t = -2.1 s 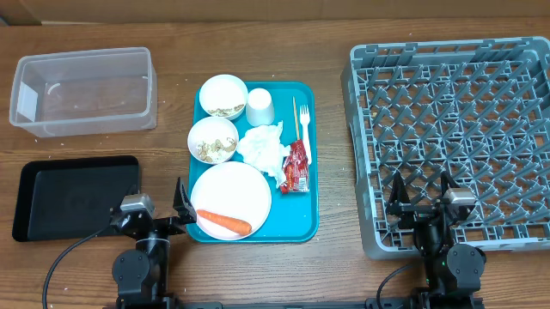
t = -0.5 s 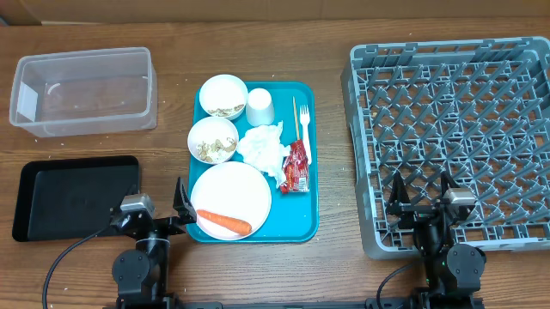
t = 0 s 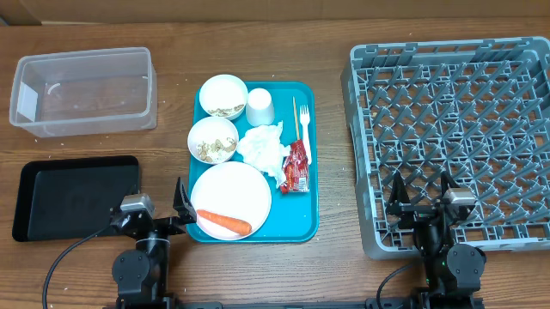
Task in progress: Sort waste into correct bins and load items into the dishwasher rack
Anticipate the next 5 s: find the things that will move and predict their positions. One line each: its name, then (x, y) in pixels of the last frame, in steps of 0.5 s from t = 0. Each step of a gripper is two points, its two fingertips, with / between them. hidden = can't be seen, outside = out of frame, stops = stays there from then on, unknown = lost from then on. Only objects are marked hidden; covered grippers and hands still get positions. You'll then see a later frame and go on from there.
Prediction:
robot's left gripper: (135, 186)/(179, 179) (139, 185)/(182, 179) (173, 184)/(205, 184) (151, 166)/(192, 156) (151, 184)/(194, 156) (187, 203)/(223, 169) (217, 221)/(249, 192) (216, 234)/(244, 203) (220, 223)/(234, 206) (219, 220)/(228, 209) (222, 216)/(224, 213)

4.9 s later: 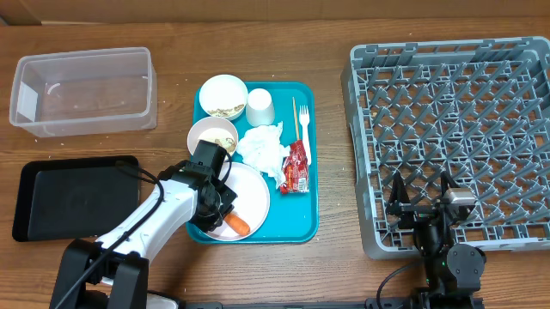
orange carrot: (228, 219) (188, 213) (102, 195) (100, 227) stops
pale pink bowl: (213, 140) (213, 142) (213, 142) (213, 142) (213, 142) (213, 142) (213, 142) (213, 142) (212, 139) (209, 133) (207, 127)
robot's left gripper: (222, 215)/(224, 213) (197, 193)/(200, 189) (89, 199)/(90, 193) (81, 238)/(86, 196) (80, 213)/(94, 168) (199, 138)/(241, 125) (213, 140)/(251, 139) (220, 142)/(243, 143) (224, 147)/(241, 148) (232, 148)/(234, 148) (229, 128)/(230, 128)

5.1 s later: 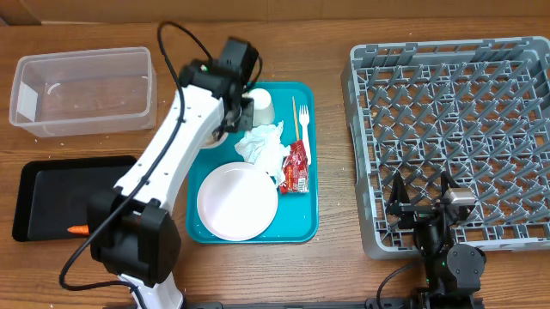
pale pink bowl: (206, 126) (145, 140) (112, 159) (96, 183) (90, 177) (90, 174) (91, 171) (90, 169) (91, 169) (97, 170) (100, 167)
robot's left gripper: (228, 122)/(228, 122) (173, 121)/(173, 120) (118, 139)/(118, 139) (88, 168)/(88, 168) (74, 161)/(74, 161) (79, 168)/(79, 168) (77, 163)/(77, 163) (76, 161)/(76, 161) (74, 160)/(73, 160) (85, 168)/(84, 168) (119, 141)/(119, 141)

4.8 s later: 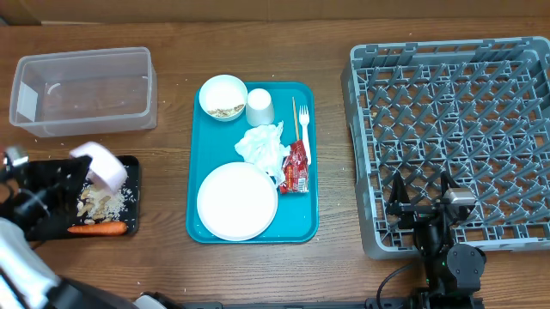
pale pink bowl: (100, 167) hidden hidden hidden (213, 142) stops
robot's left gripper: (91, 158)/(91, 158) (181, 129)/(181, 129) (225, 130)/(225, 130) (221, 139)/(227, 138) (219, 119)/(236, 117) (212, 102)/(241, 104) (216, 102)/(246, 108) (219, 106)/(248, 118) (224, 101)/(246, 112) (224, 101)/(246, 112) (225, 108)/(245, 118)

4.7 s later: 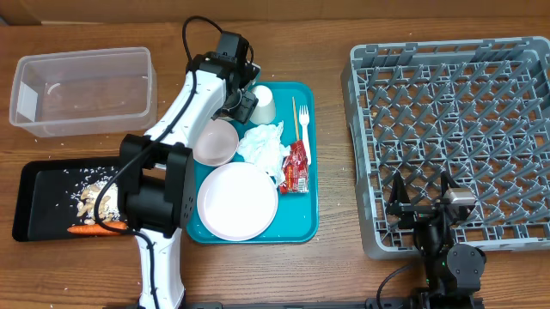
white bowl: hidden hidden hidden hidden hidden (203, 83) (153, 99) (81, 133) (89, 161) (97, 169) (96, 174)
robot's left gripper: (224, 103)/(246, 113) (224, 108)/(242, 116) (227, 102)/(244, 110) (230, 107)/(239, 112) (235, 105)/(236, 105) (229, 74)/(230, 74) (167, 75)/(167, 75) (92, 111)/(93, 111) (92, 139)/(92, 139) (91, 155)/(91, 154) (82, 166)/(82, 165)

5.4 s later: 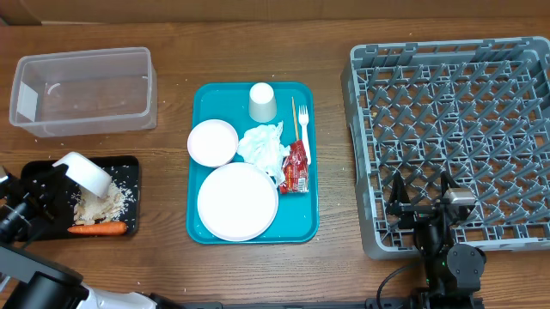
white bowl: (83, 174) (84, 171) (85, 171) (84, 170) (79, 164) (95, 156) (131, 106) (168, 68) (205, 79) (213, 95) (221, 99)
robot's left gripper: (68, 167)/(67, 166) (67, 164)/(66, 164) (66, 165)/(66, 164) (67, 165)/(66, 164) (59, 159)/(59, 159) (75, 159)/(75, 159) (124, 96)/(124, 96) (186, 51)/(186, 51) (224, 69)/(224, 69) (232, 90)/(232, 90) (234, 94)/(245, 92)

